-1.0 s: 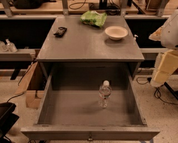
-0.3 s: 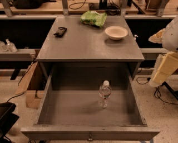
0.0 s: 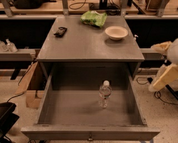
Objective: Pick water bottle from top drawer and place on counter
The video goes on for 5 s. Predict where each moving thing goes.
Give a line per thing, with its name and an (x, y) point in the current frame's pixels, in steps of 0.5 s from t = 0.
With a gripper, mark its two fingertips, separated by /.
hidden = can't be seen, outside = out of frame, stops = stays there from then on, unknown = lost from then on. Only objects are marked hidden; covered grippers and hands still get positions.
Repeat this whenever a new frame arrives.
clear plastic water bottle: (105, 94) (105, 94) (105, 94) (105, 94) (105, 94) (105, 95) (105, 96) (105, 97) (105, 94) (95, 74) (81, 49)
robot gripper with yellow fingers: (151, 48)/(150, 89) (147, 52)/(142, 91) (137, 54)/(132, 93) (126, 67)/(120, 101) (116, 72)/(111, 104) (109, 76)/(104, 105) (106, 82)/(102, 103) (104, 87)/(100, 102) (102, 86)/(99, 97) (92, 65)/(88, 77) (78, 41)/(73, 53)

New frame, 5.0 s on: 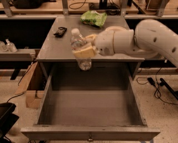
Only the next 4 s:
clear plastic water bottle: (81, 49) (68, 30) (60, 20) (65, 26) (72, 30) (74, 30) (74, 30) (75, 30) (76, 29)
robot gripper with yellow fingers: (78, 41)/(73, 53) (65, 22)/(60, 32) (56, 12)/(51, 20) (62, 18)/(57, 25) (69, 24)/(65, 29) (71, 25)/(67, 30) (71, 25)/(67, 30) (72, 24)/(67, 31) (74, 21)/(67, 33)

